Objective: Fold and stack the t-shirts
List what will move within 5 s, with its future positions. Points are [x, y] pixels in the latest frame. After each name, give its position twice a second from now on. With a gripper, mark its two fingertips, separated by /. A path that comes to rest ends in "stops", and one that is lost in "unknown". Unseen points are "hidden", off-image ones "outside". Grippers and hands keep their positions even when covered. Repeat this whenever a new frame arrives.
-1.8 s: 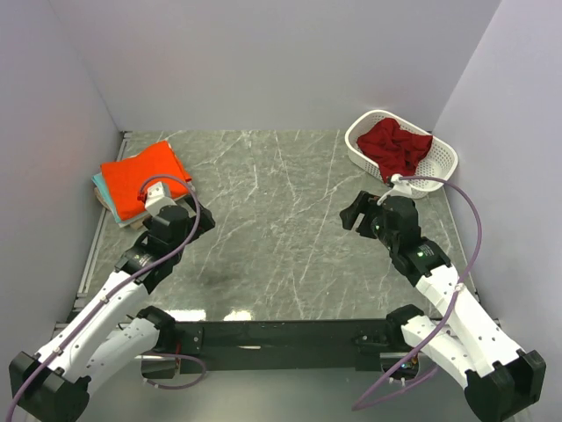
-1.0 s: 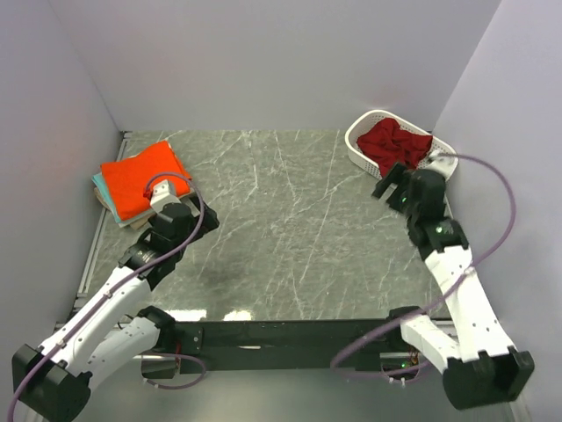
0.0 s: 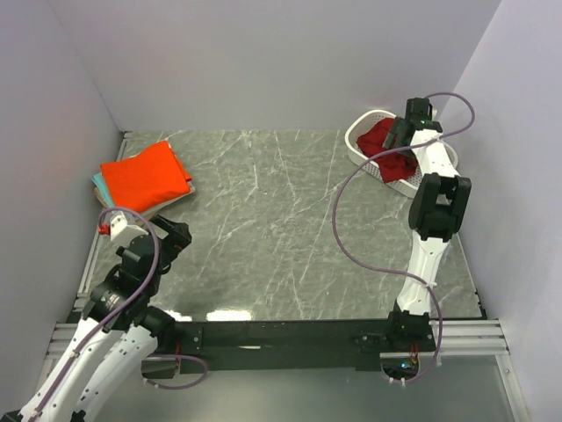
dark red t-shirt: [393, 148] [393, 148] [407, 145] [406, 134] [331, 119] [297, 228] [289, 265] [288, 266] [288, 266] [288, 266] [278, 237]
robot's left gripper: [163, 244]/[185, 224] [162, 247]/[185, 227] [163, 246]/[185, 227] [169, 243]/[193, 225] [173, 241]/[197, 225] [178, 241]/[204, 227] [204, 249]/[226, 240] [219, 263]/[237, 255] [227, 263]/[239, 257] [236, 261]/[237, 261] [217, 210]/[217, 210]
robot's right gripper: [392, 150]/[415, 159] [391, 165]/[404, 169] [416, 132]/[416, 132] [401, 69]/[401, 69] [351, 34]/[351, 34] [335, 140]/[360, 146] [333, 240]/[354, 246] [329, 253]/[348, 259] [339, 265]/[354, 271] [347, 269]/[348, 269] [377, 225]/[377, 225]

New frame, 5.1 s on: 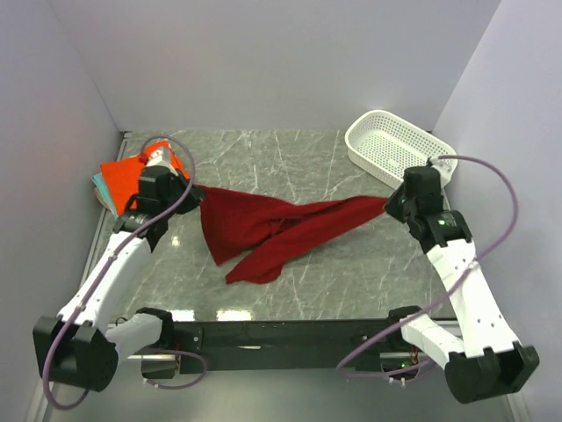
dark red t-shirt: [274, 227] [284, 203] [290, 232] [291, 245] [291, 246] [291, 246] [291, 246] [291, 246] [291, 245] [287, 234] [279, 214]
robot's left gripper: [204, 193]/[204, 193] [168, 170]/[168, 170] [191, 171]/[191, 171] [207, 202]/[217, 196] [232, 248]/[240, 245] [229, 255]/[237, 252] [231, 256]/[238, 253] [236, 254]/[237, 253] [240, 235]/[240, 235] [222, 209]/[222, 209] [164, 133]/[164, 133]
robot's right gripper: [391, 203]/[391, 203] [441, 182]/[441, 182] [448, 175]/[448, 175] [398, 202]/[398, 202] [390, 201]/[390, 201] [388, 201]/[388, 201] [389, 201]/[389, 201] [389, 201]/[389, 201] [393, 198]/[393, 198] [404, 193]/[404, 193] [418, 187]/[418, 187]

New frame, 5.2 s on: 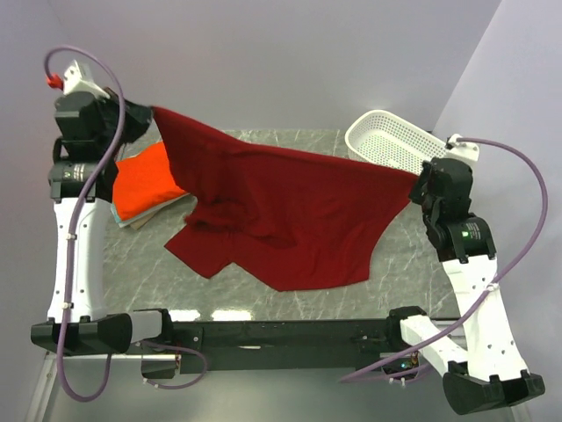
dark red t-shirt: [277, 207] [285, 154] [286, 169] [288, 193] [290, 161] [279, 174] [280, 216] [282, 240] [281, 234] [281, 234] [283, 227]
robot's left gripper: [151, 108]/[151, 108] [116, 52]/[116, 52] [22, 43]/[22, 43] [158, 69]/[158, 69] [127, 60]/[127, 60] [24, 53]/[24, 53] [178, 66]/[179, 64] [224, 149]/[242, 139] [213, 202]/[234, 192] [214, 217]/[235, 206] [218, 207]/[238, 197]
robot's right gripper: [423, 180]/[423, 180] [480, 108]/[480, 108] outside [434, 107]/[434, 107] [473, 111]/[473, 111] outside [432, 131]/[432, 131] [393, 160]/[414, 167] [349, 195]/[366, 200] [342, 230]/[357, 237] [340, 230]/[354, 237]

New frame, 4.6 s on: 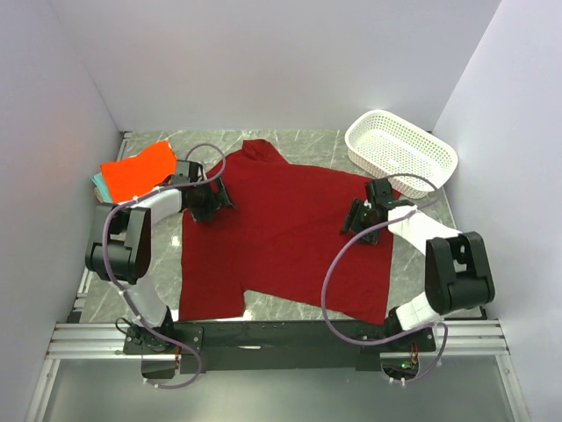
dark red t-shirt: [281, 234] [284, 225] [286, 217] [288, 212] stops
robot's left gripper: [215, 218]/[235, 207] [219, 204]/[238, 194] [225, 185]/[244, 176] [222, 185]/[243, 177] [183, 238]/[203, 226] [178, 264]/[186, 256] [180, 262]/[187, 256] [185, 260]/[189, 256] [188, 259]/[188, 259] [186, 246]/[186, 246] [188, 244]/[188, 244]
robot's right gripper: [341, 233]/[356, 240] [341, 228]/[355, 235] [346, 217]/[360, 225] [349, 210]/[362, 217] [350, 201]/[363, 208] [351, 213]/[365, 220] [352, 211]/[365, 218] [353, 213]/[367, 221] [353, 216]/[367, 223] [352, 270]/[364, 275] [363, 293]/[371, 298]

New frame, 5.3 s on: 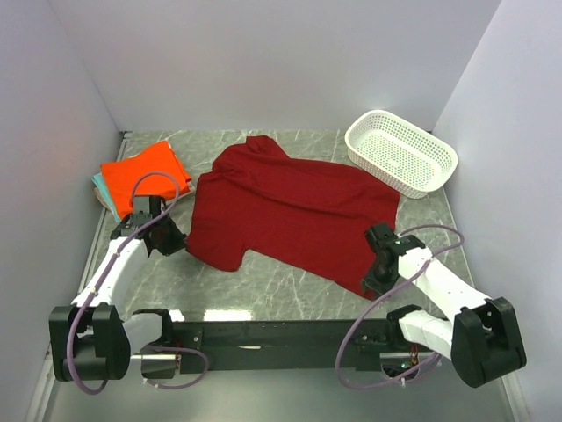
dark red t-shirt: [288, 212] [288, 212] [288, 212] [288, 212] [287, 215] [283, 222] [280, 229] [281, 227] [284, 220] [287, 212] [290, 208]
robot's left gripper: [187, 244]/[187, 244] [187, 243]/[187, 243] [188, 237]/[188, 237] [188, 236]/[188, 236] [184, 229]/[184, 229] [172, 241]/[172, 241] [165, 256]/[165, 256] [176, 234]/[176, 234] [189, 204]/[189, 204] [200, 184]/[200, 184] [207, 168]/[207, 168]
robot's right gripper: [366, 293]/[372, 297] [368, 293]/[372, 295] [364, 293]/[370, 297] [362, 295]/[363, 295] [364, 299]/[364, 299] [367, 305]/[367, 305] [364, 317]/[364, 317] [357, 310]/[357, 310] [366, 288]/[366, 288] [375, 274]/[375, 274] [379, 267]/[379, 267]

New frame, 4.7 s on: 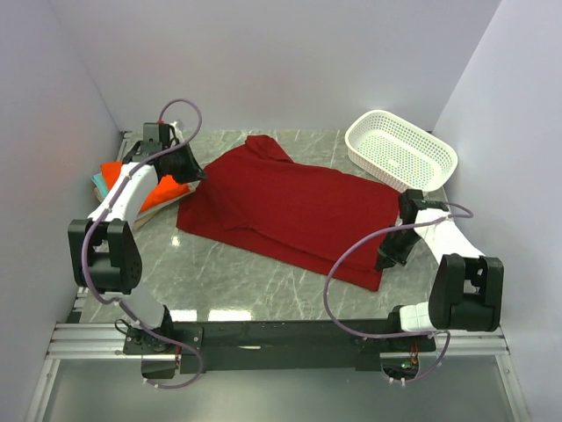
robot's left gripper: [206, 176]/[206, 176] [209, 169]/[209, 169] [211, 163]/[216, 160] [216, 174]/[232, 165] [216, 208]/[233, 198] [215, 213]/[232, 204] [214, 216]/[232, 206] [216, 213]/[233, 204] [231, 208]/[240, 203] [235, 212]/[242, 209] [242, 206]/[242, 206]
robot's right gripper: [377, 269]/[377, 269] [379, 264]/[379, 264] [379, 252]/[383, 255] [372, 228]/[387, 237] [339, 245]/[354, 251] [338, 248]/[353, 254] [344, 236]/[359, 241] [351, 220]/[366, 226] [344, 240]/[359, 245] [337, 242]/[352, 247] [336, 242]/[351, 248]

